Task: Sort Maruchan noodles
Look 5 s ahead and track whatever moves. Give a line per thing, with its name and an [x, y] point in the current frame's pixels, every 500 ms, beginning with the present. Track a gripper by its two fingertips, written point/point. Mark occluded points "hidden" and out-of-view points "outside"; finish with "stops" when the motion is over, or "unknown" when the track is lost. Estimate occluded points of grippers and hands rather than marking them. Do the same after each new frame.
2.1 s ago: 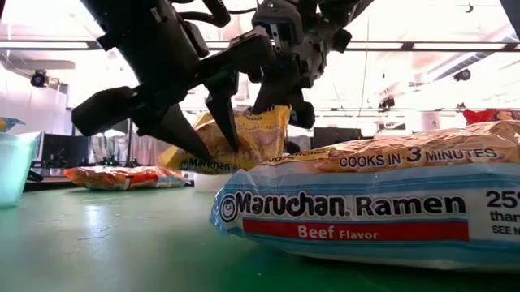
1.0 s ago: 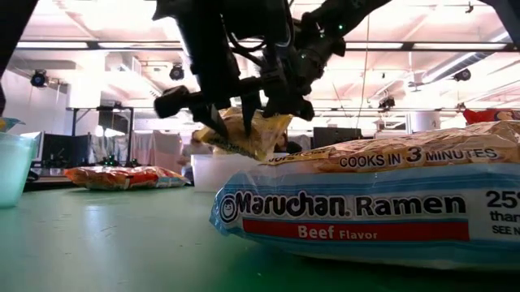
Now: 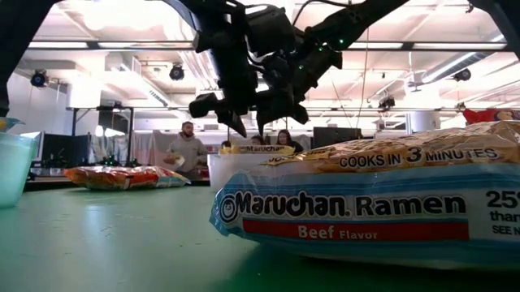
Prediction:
orange ramen packet: [119, 178] [119, 178] [119, 178] [128, 178] [143, 178] [159, 178] [186, 177] [206, 176] [205, 176] [210, 178] [249, 178]
robot's left gripper: [247, 135]/[261, 134] [227, 113]/[240, 112] [166, 135]/[179, 135] [119, 152]/[133, 152] [105, 166]/[119, 166] [132, 175]/[147, 175] [185, 195]/[205, 189] [279, 173]/[302, 163] [202, 116]/[222, 115] [190, 167]/[209, 166] [220, 167]/[241, 160]
robot's right gripper: [260, 119]/[262, 122] [286, 118]/[289, 121] [308, 129]/[311, 132] [309, 130]/[312, 132] [301, 123]/[303, 126] [321, 113]/[322, 117] [335, 63]/[334, 68] [372, 71]/[371, 78] [309, 69]/[309, 79] [268, 102]/[270, 108] [277, 99]/[279, 106]

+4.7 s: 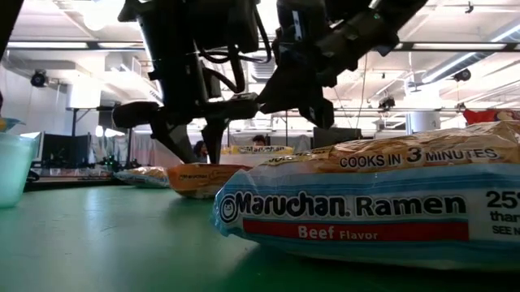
orange ramen packet: [214, 180] [272, 177] [274, 177] [276, 177] [274, 174] [271, 168] [268, 168] [257, 168] [248, 168] stops
robot's left gripper: [198, 175]/[216, 173] [252, 161]/[273, 150] [235, 149]/[254, 141] [246, 169]/[261, 160] [263, 133]/[275, 119] [270, 138]/[287, 117] [260, 195]/[281, 181] [227, 215]/[247, 206] [217, 223]/[237, 215] stops
robot's right gripper: [257, 105]/[260, 112] [278, 90]/[280, 96] [319, 116]/[321, 124] [323, 127]/[327, 135] [326, 178]/[330, 184] [318, 197]/[323, 202] [318, 196]/[322, 201] [317, 170]/[320, 177] [289, 120]/[291, 127] [268, 109]/[270, 125] [259, 141]/[261, 153]

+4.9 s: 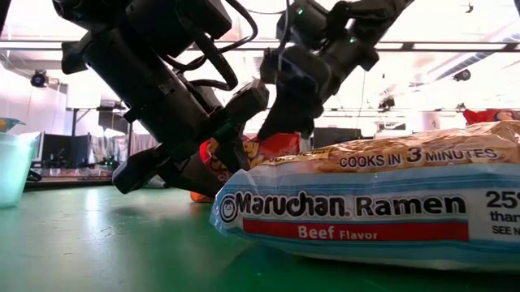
orange ramen packet: [248, 168] [248, 168] [248, 168] [248, 168] [248, 168] [258, 162] [271, 155] [284, 147] [344, 88] [427, 24] hidden
robot's left gripper: [216, 224]/[236, 216] [215, 224]/[235, 216] [215, 224]/[235, 216] [215, 225]/[235, 216] [215, 224]/[235, 216] [215, 223]/[236, 215] [210, 189]/[230, 176] [186, 192]/[208, 177] [175, 196]/[198, 182] [161, 199]/[184, 185] [163, 197]/[186, 184]
robot's right gripper: [260, 136]/[262, 147] [257, 145]/[259, 158] [259, 139]/[260, 152] [261, 142]/[263, 157] [261, 159]/[263, 171] [261, 160]/[263, 169] [265, 160]/[266, 168] [297, 135]/[295, 148] [356, 69]/[349, 94] outside/[413, 2] outside

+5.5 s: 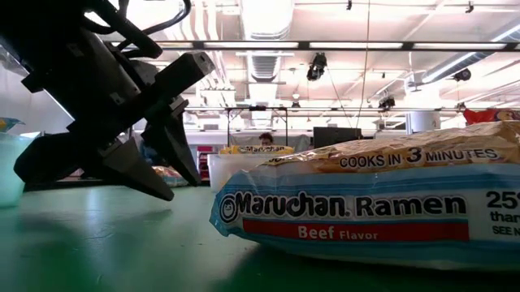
robot's left gripper: [169, 195]/[191, 182] [170, 195]/[192, 182] [170, 195]/[192, 181] [176, 190]/[198, 176] [231, 137]/[250, 123] [203, 141]/[220, 138] [176, 140]/[190, 141] [148, 155]/[162, 155] [150, 160]/[162, 159] [146, 176]/[159, 175] [151, 177]/[164, 176]
robot's right gripper: outside outside outside outside [460, 62]/[441, 72] [395, 120]/[388, 120] [331, 97]/[330, 110] [299, 104]/[304, 115] [298, 137]/[305, 147] [298, 132]/[305, 143] [299, 131]/[305, 143]

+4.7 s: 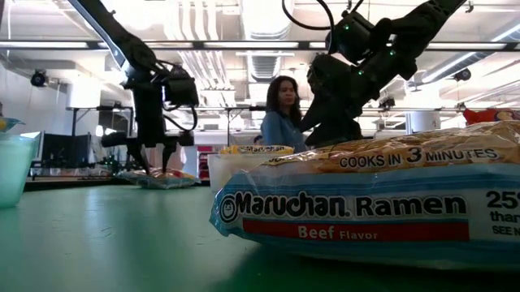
blue beef ramen packet: [158, 178] [165, 179] [166, 181] [165, 182] [165, 182] [165, 168] [170, 169] [178, 170] [184, 170] stops
robot's left gripper: [148, 178]/[161, 178] [151, 177]/[166, 177] [144, 181]/[162, 178] [166, 162]/[186, 149] [174, 183]/[195, 170] [147, 220]/[173, 208] [146, 223]/[166, 215] [154, 230]/[170, 225] [159, 229]/[174, 224] stops
robot's right gripper: [299, 131]/[305, 143] [300, 131]/[306, 143] [307, 137]/[313, 149] [307, 123]/[311, 140] [291, 98]/[293, 118] [267, 70]/[270, 89] [231, 87]/[235, 107] [208, 108]/[213, 129] [215, 126]/[219, 146] [210, 129]/[217, 145] [209, 121]/[218, 145]

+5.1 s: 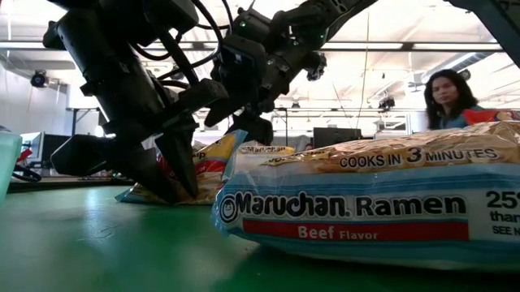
blue beef ramen packet: [186, 170] [185, 170] [185, 170] [185, 171] [185, 171] [185, 172] [188, 171] [197, 174] [198, 174] [201, 173] [203, 172]
robot's left gripper: [160, 228]/[175, 223] [160, 228]/[175, 223] [160, 228]/[176, 223] [160, 228]/[176, 223] [160, 228]/[175, 223] [161, 228]/[176, 223] [171, 211]/[185, 205] [183, 160]/[195, 151] [180, 135]/[193, 125] [152, 202]/[167, 197] [150, 213]/[166, 208]
robot's right gripper: [209, 122]/[218, 145] [202, 130]/[210, 153] [201, 124]/[209, 143] [201, 134]/[210, 155] [197, 152]/[206, 175] [198, 155]/[204, 171] [200, 157]/[203, 167] [210, 160]/[213, 168] [217, 146]/[220, 156] [212, 155]/[215, 164] [211, 153]/[214, 164]

